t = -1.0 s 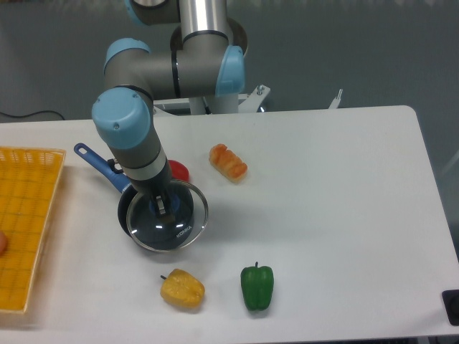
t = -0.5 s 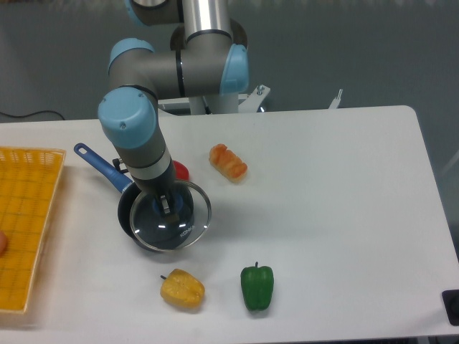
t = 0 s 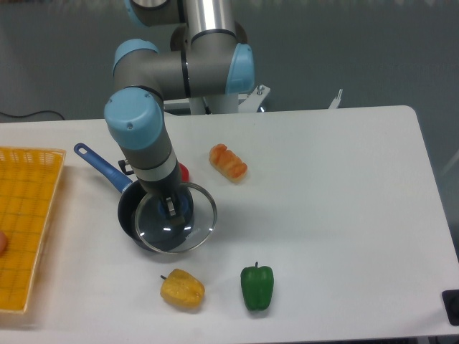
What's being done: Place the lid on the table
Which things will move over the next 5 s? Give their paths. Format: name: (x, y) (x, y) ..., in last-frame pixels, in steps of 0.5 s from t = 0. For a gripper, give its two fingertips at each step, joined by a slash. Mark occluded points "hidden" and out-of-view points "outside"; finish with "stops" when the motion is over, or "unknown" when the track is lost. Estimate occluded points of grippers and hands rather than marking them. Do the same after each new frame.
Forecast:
glass lid with blue knob: (176, 218) (191, 219) (218, 218) (244, 217) (260, 220) (268, 227) (275, 234) (276, 233) (280, 231) stops
gripper: (177, 218)/(171, 197) (193, 219)/(187, 198) (220, 220)/(215, 198) (249, 218)/(245, 196) (264, 224)/(261, 202) (276, 232)/(273, 211) (278, 238)/(274, 216) (277, 236)/(274, 215) (282, 234)/(280, 213) stops

